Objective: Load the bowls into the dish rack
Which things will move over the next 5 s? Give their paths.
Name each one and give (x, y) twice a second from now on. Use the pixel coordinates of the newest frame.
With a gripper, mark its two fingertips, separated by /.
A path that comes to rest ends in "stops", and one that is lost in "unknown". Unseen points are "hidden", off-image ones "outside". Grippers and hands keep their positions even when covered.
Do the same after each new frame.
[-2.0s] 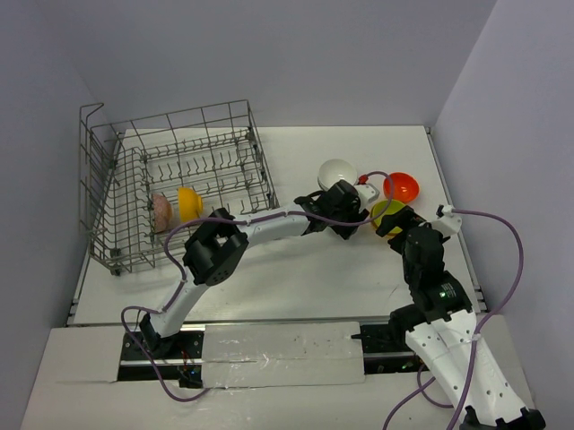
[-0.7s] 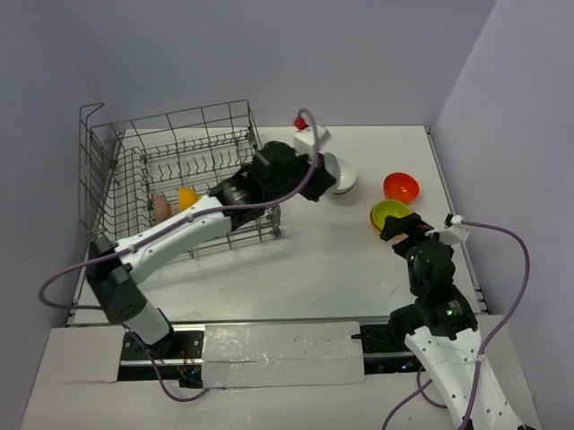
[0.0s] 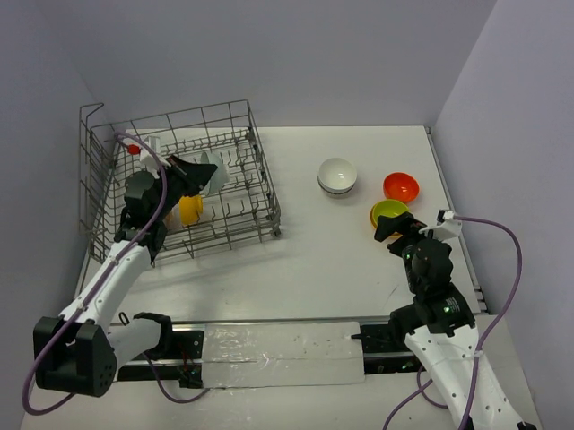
pale green bowl: (213, 173) (213, 181) (212, 187) (210, 188) (206, 192) (204, 202) stops
robot's left gripper: (214, 165)/(215, 164) (211, 172)/(212, 172) (210, 177)/(210, 177) (207, 178)/(208, 178) (200, 182)/(201, 181) (198, 195)/(199, 193) (190, 192)/(201, 176) (216, 168)/(237, 159) (313, 162)/(337, 177) (340, 175)/(356, 192) (341, 187)/(349, 195)

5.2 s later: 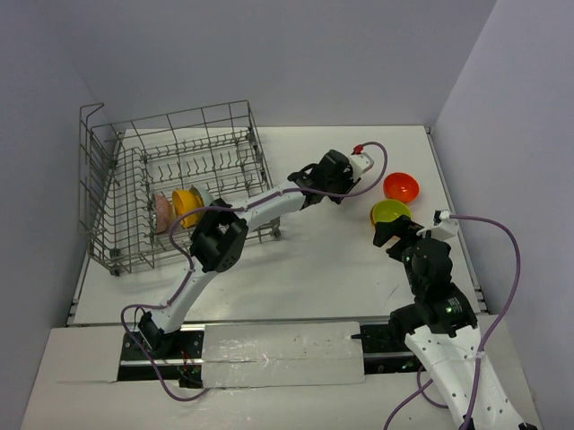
white bowl: hidden hidden hidden hidden hidden hidden (304, 171) (233, 179) stops
robot's left gripper: (344, 187)/(348, 192) (347, 188)/(347, 188) (338, 202)/(338, 202) (332, 221)/(334, 223) (331, 222)/(332, 223) (333, 216)/(333, 216) (323, 164)/(323, 164) (236, 172)/(237, 172) (228, 169)/(228, 169) stops

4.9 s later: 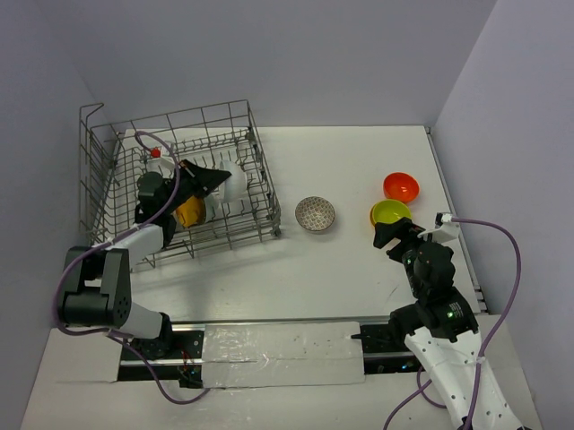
white bowl: (231, 181) (226, 184) (223, 184) (222, 187) (220, 198) (218, 201) stops
robot's left gripper: (229, 173)/(229, 172) (223, 175)/(223, 174) (219, 175)/(219, 175) (216, 177)/(216, 176) (210, 186)/(211, 184) (209, 187)/(210, 185) (205, 188)/(207, 184) (193, 185)/(200, 176) (189, 190)/(197, 182) (185, 194)/(193, 184) (180, 194)/(189, 183)

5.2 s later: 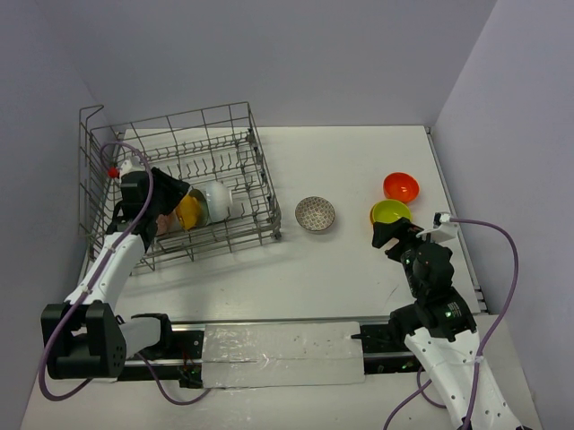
yellow bowl: (187, 211) (187, 211) (187, 211) (187, 211) (187, 210) (186, 202) stops
robot's left gripper: (178, 194)/(187, 184) (176, 192)/(186, 180) (173, 197)/(184, 184) (189, 195)/(191, 193) (192, 197)/(193, 195) (190, 199)/(192, 197) (192, 188)/(193, 188) (198, 196)/(199, 196) (183, 196)/(199, 197) (168, 192)/(189, 185) (182, 194)/(196, 185)

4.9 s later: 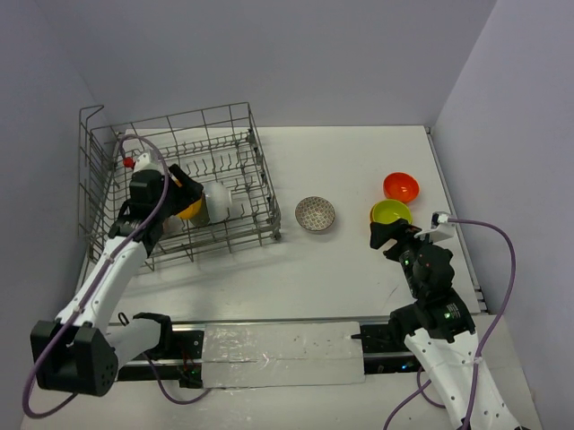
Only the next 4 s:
yellow bowl: (187, 199) (182, 197) (191, 187) (240, 167) (260, 177) (249, 184) (248, 186) (245, 197) (244, 199)
robot's left gripper: (183, 196)/(201, 185) (191, 185)/(191, 185) (202, 179)/(202, 179) (249, 167)/(249, 167) (264, 176)/(264, 176) (252, 185)/(252, 185) (253, 188)/(253, 188) (246, 195)/(254, 194) (225, 163)/(246, 162)

